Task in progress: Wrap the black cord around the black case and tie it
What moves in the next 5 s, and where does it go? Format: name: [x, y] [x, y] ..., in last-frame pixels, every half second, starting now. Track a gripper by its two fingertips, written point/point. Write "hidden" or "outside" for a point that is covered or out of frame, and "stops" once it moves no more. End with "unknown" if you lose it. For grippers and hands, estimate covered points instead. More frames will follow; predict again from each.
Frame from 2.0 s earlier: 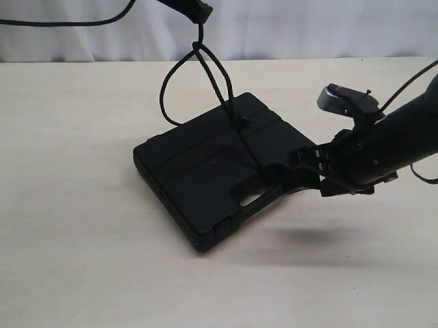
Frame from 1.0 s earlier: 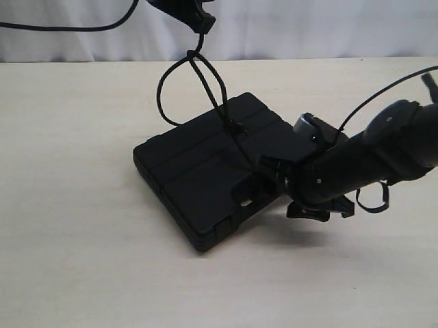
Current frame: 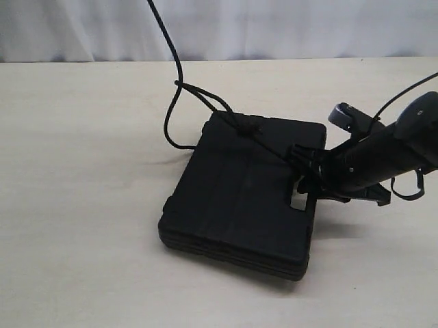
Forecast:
black plastic case: [247, 193] [259, 200] [276, 193] [278, 195] [278, 195] [278, 195] [279, 197] [277, 199] [277, 200] [273, 200] [262, 195]
black cord: [203, 100] [201, 116] [177, 109] [177, 139] [175, 141] [164, 140] [170, 145] [169, 147] [169, 147] [169, 142] [168, 128]
robot's left gripper: outside outside outside outside outside/[25, 74] [28, 12]/[62, 28] [100, 64]/[116, 77] [133, 72]/[145, 86] [175, 138]/[173, 156] [194, 147]/[193, 156] [191, 121]/[191, 122]
robot's right gripper: [298, 188]/[309, 194] [310, 192]/[322, 196] [328, 191]/[339, 195] [327, 185]/[337, 189] [327, 185]/[337, 189] [327, 186]/[337, 190] [327, 186]/[337, 190] [326, 190]/[336, 194] [326, 190]/[336, 193] [325, 191]/[336, 195] [319, 183]/[343, 191]

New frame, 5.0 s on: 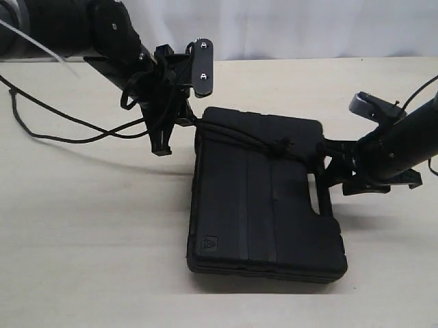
black plastic case: [262, 195] [259, 197] [259, 197] [263, 199] [266, 193] [268, 194] [267, 195] [266, 198] [266, 202] [269, 196] [255, 187]
black cord: [168, 128] [168, 131] [168, 131] [169, 133] [170, 129] [169, 129] [167, 132] [162, 139] [153, 150] [161, 144] [160, 143]
robot's left gripper: [191, 121]/[191, 122] [186, 127]/[186, 129] [186, 128]/[186, 130] [188, 129]/[188, 131] [184, 122]/[184, 123] [173, 118]/[174, 120] [170, 114]/[170, 115] [157, 132]/[158, 133] [132, 152]/[133, 153] [113, 123]/[124, 151] [86, 19]/[109, 42]
robot's right gripper: [319, 183]/[343, 191] [314, 193]/[342, 205] [305, 197]/[331, 210] [307, 206]/[316, 209] [312, 204]/[322, 207] [315, 207]/[325, 210] [315, 206]/[325, 209] [315, 206]/[324, 209] [313, 208]/[323, 211] [319, 203]/[329, 206] [296, 181]/[305, 184]

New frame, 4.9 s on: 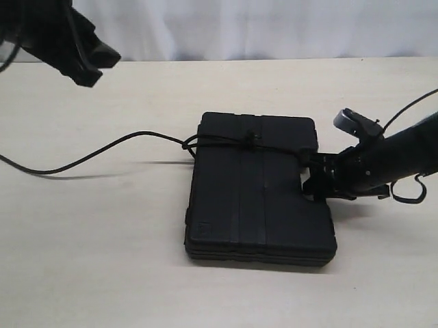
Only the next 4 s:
black plastic case: [259, 189] [242, 182] [233, 178] stops
black cord: [162, 142] [152, 145] [146, 146] stops
robot's left gripper: [93, 32]/[117, 61] [57, 40]/[57, 40] outside outside outside outside outside outside outside
robot's right gripper: [303, 190]/[312, 193] [270, 147]/[299, 155] [373, 143]/[376, 143] outside outside outside outside outside outside

